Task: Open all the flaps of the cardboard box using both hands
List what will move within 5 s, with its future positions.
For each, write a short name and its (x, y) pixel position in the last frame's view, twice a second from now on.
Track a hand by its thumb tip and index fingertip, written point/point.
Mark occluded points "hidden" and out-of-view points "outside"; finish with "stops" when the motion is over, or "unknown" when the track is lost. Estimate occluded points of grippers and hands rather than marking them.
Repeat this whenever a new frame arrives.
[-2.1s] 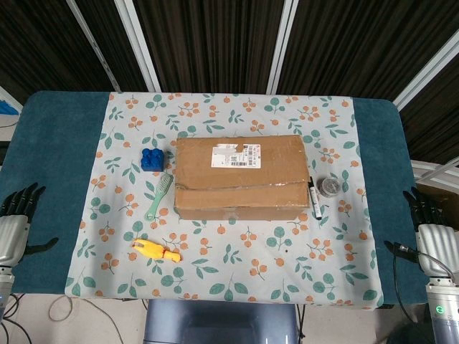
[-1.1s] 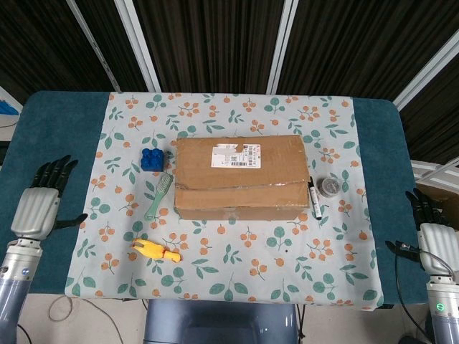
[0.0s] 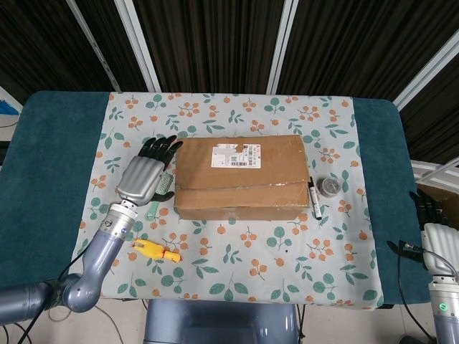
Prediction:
cardboard box: (242, 178) (242, 178) (242, 178) (242, 172) (242, 153) (242, 178) stops
left robot hand: (174, 193)/(182, 142) (185, 190)/(196, 140) (190, 174)/(203, 125) (184, 130)/(194, 86) (186, 105)/(198, 60) (186, 110)/(199, 67) (148, 150)/(153, 97) (74, 210)/(62, 156) (69, 221)/(55, 170) (71, 218)/(56, 168) (72, 218)/(57, 168)
right robot hand: (387, 242)/(410, 192) (390, 242)/(413, 192) (391, 242)/(415, 193) (391, 243)/(415, 193) (390, 244)/(415, 194) (392, 244)/(415, 195) (392, 244)/(416, 195) (394, 237)/(422, 187) (380, 197)/(408, 158) (349, 147)/(348, 126) (306, 138)/(305, 120)

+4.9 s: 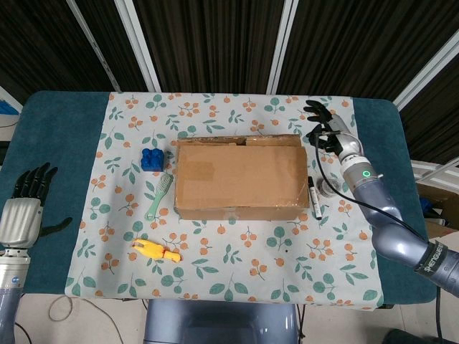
cardboard box: (242, 178) (242, 178) (242, 178) (242, 178) (242, 178) (242, 178) (241, 179) (241, 190) (242, 200) (241, 192) (241, 192)
left robot hand: (72, 218)/(57, 168) (72, 217)/(58, 167) (73, 218)/(59, 167) (74, 218)/(60, 167) (74, 217)/(61, 167) (76, 218)/(63, 168) (77, 218)/(63, 168) (77, 218)/(64, 168) (78, 218)/(65, 169) (79, 219)/(68, 169) (86, 213)/(81, 165)
right robot hand: (308, 137)/(307, 119) (296, 142)/(295, 126) (289, 146)/(286, 130) (282, 145)/(276, 131) (278, 142)/(268, 129) (280, 150)/(267, 136) (280, 175)/(264, 157) (281, 200)/(264, 178) (289, 206)/(278, 183) (329, 196)/(335, 163) (382, 205)/(402, 158)

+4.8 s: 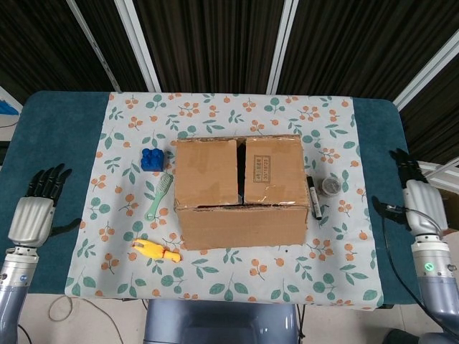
cardboard box: (241, 192) (241, 192) (241, 192) (241, 192) (241, 192) (241, 192) (241, 192) (240, 192) (239, 191) (239, 190) (227, 189)
left robot hand: (81, 219)/(71, 169) (94, 203)/(97, 160) (132, 183)/(149, 148) (195, 171)/(224, 149) (229, 181)/(257, 168) (237, 190)/(263, 178) (236, 191)/(259, 180) (233, 188)/(257, 174) (222, 178)/(248, 158) (199, 172)/(227, 152) (156, 176)/(183, 151)
right robot hand: (373, 197)/(390, 151) (394, 217)/(419, 169) (408, 229)/(438, 180) (410, 229)/(440, 180) (410, 228)/(441, 181) (409, 228)/(439, 181) (409, 227)/(439, 181) (408, 227)/(438, 181) (406, 227)/(435, 181) stops

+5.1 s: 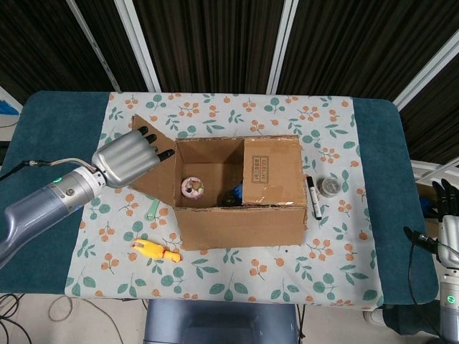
left robot hand: (147, 176)/(174, 151) (120, 178)/(146, 156) (89, 201)/(93, 156) (64, 217)/(48, 166) (62, 216)/(41, 166) (65, 217)/(44, 166) (67, 217)/(47, 167) (67, 217)/(47, 167) (68, 218)/(49, 167) stops
right robot hand: (404, 227)/(432, 182) (403, 228)/(432, 182) (406, 225)/(437, 179) (395, 212)/(429, 164) (341, 162)/(359, 109) (273, 154)/(277, 105) (247, 172)/(229, 151) (235, 195)/(218, 171) (234, 197)/(221, 177) (242, 200)/(229, 171) (251, 200)/(237, 163)

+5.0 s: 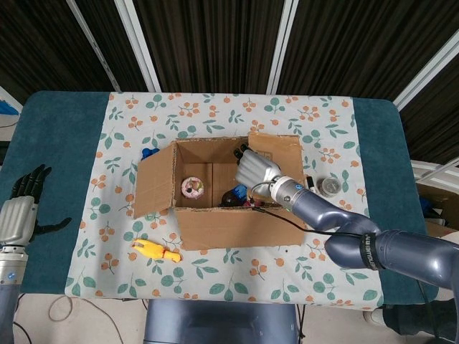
cardboard box: (226, 191) (227, 189) (245, 184) (245, 183) (249, 177) (257, 167) (258, 165) (263, 165) (266, 168) (262, 172) (260, 172)
small round pink cake: (192, 188) (193, 188) (207, 187) (207, 187) (208, 184) (214, 176) stops
Pepsi bottle: (239, 193) (240, 193) (254, 186) (254, 186) (255, 181) (257, 171) (247, 165) stops
pink oblong item: (251, 205) (252, 204) (267, 196) (267, 195) (268, 190) (270, 180) (260, 176) (254, 175) stops
right robot hand: (251, 200)/(237, 163) (264, 194)/(252, 156) (280, 186)/(270, 145) (289, 182)/(280, 140) (300, 169)/(293, 127) (311, 160)/(306, 121) (322, 154)/(319, 115) (340, 154)/(341, 115) (354, 159)/(357, 125) (365, 163)/(367, 126) (380, 173)/(377, 129)

